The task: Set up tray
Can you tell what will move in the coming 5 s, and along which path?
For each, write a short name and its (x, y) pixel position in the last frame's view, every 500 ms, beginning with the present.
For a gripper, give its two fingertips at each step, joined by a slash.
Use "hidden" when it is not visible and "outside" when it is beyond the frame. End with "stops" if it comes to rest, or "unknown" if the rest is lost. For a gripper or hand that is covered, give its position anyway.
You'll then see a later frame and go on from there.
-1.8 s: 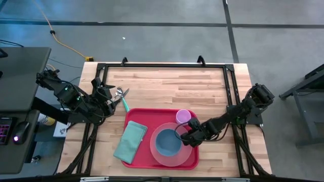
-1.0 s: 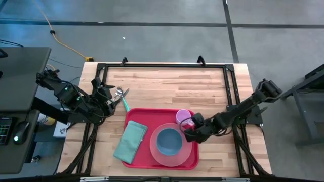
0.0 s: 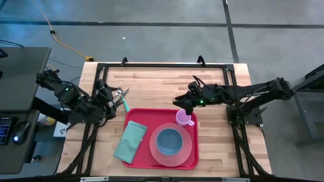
folded green napkin: (131, 142) (131, 142) (131, 142) (131, 142) (131, 142) (131, 142) (131, 142) (131, 143) (132, 143) (135, 144) (139, 145)
robot's left gripper: (119, 89)/(125, 102) (115, 110)/(117, 123) (131, 134)/(129, 148) (132, 153)/(132, 166) (130, 146)/(132, 159) (133, 144)/(135, 156) (134, 147)/(136, 158) (134, 148)/(136, 155) (135, 149)/(136, 155) (136, 153)/(136, 154) (141, 153)/(141, 154)
robot's right gripper: (172, 103)/(175, 99) (179, 101)/(182, 96) (181, 105)/(183, 99) (182, 108)/(184, 101) (183, 111)/(184, 104) stops

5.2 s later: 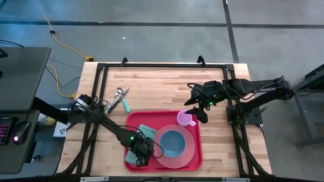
robot's left gripper: (144, 152)/(144, 153) (148, 152)/(148, 153) (148, 151)/(149, 157) (146, 148)/(149, 158) (143, 138)/(146, 147) (140, 125)/(143, 134) (141, 127)/(143, 136) (141, 130)/(143, 136) (141, 132)/(141, 133) (138, 130)/(138, 131) (138, 130)/(139, 131)

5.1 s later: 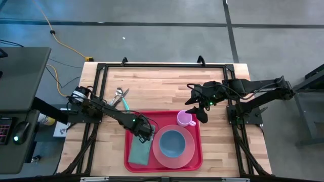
robot's left gripper: (138, 130)/(139, 130) (137, 130)/(138, 131) (137, 130)/(139, 133) (131, 124)/(137, 132) (123, 108)/(130, 117) (114, 94)/(122, 101) (119, 100)/(127, 102) (121, 102)/(129, 104) (121, 103)/(130, 105) (122, 106)/(130, 107) (126, 106)/(127, 106)

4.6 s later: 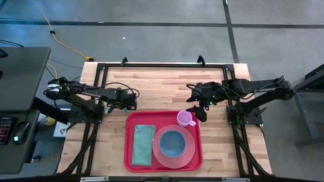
green-handled spoon: (124, 100) (127, 99) (129, 100) (126, 105) (130, 120) (136, 137) (137, 137) (138, 137) (144, 136) (146, 138) (152, 140)
robot's left gripper: (123, 106)/(130, 107) (126, 106)/(127, 106) (128, 104)/(129, 104) (124, 106)/(126, 107) (122, 130)/(124, 131) (138, 144)/(139, 145) (141, 138)/(143, 138) (133, 142)/(135, 143) (142, 141)/(144, 141) (143, 140)/(145, 141) (149, 145)/(151, 146)
robot's right gripper: (186, 110)/(186, 102) (186, 110)/(187, 102) (186, 110)/(187, 102) (187, 111)/(188, 103) (187, 111)/(188, 103) (187, 111)/(187, 103) (188, 113)/(188, 104) (188, 114)/(188, 105) (189, 117)/(189, 109) (192, 127)/(191, 119) (199, 132)/(195, 123)

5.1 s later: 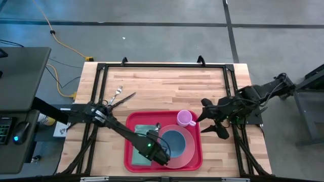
green-handled spoon: (153, 140) (151, 140) (148, 144) (147, 145) stops
robot's left gripper: (150, 144)/(152, 145) (148, 144)/(150, 145) (146, 149)/(147, 150) (143, 150)/(145, 151) (143, 149)/(149, 152) (143, 142)/(147, 144) (148, 122)/(148, 122) (133, 93)/(133, 93) (109, 103)/(109, 103) (106, 101)/(106, 101) (114, 103)/(114, 103)
robot's right gripper: (200, 132)/(196, 123) (204, 131)/(199, 121) (203, 130)/(199, 121) (203, 130)/(199, 120) (203, 130)/(199, 120) (203, 130)/(199, 120) (203, 129)/(199, 120) (201, 127)/(198, 117) (192, 111)/(193, 102) (188, 104)/(191, 96) (177, 112)/(180, 104)

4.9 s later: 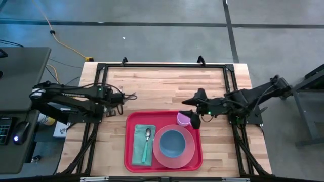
dark-handled knife: (122, 101) (122, 101) (122, 101) (122, 101) (123, 101) (124, 102) (127, 99) (131, 94) (130, 89) (131, 106) (133, 125)
robot's left gripper: (113, 102)/(113, 102) (119, 101)/(119, 101) (120, 102)/(121, 104) (121, 99)/(122, 105) (119, 102)/(121, 106) (121, 103)/(122, 104) (125, 98)/(125, 99) (129, 95)/(130, 96) (129, 90)/(129, 91) (131, 107)/(131, 107) (131, 130)/(132, 130)
robot's right gripper: (179, 111)/(182, 103) (176, 113)/(179, 105) (177, 115)/(179, 107) (177, 116)/(179, 108) (177, 116)/(179, 109) (177, 117)/(179, 109) (177, 117)/(179, 109) (178, 117)/(180, 109) (181, 123)/(181, 114) (183, 126)/(182, 117) (184, 127)/(183, 118)

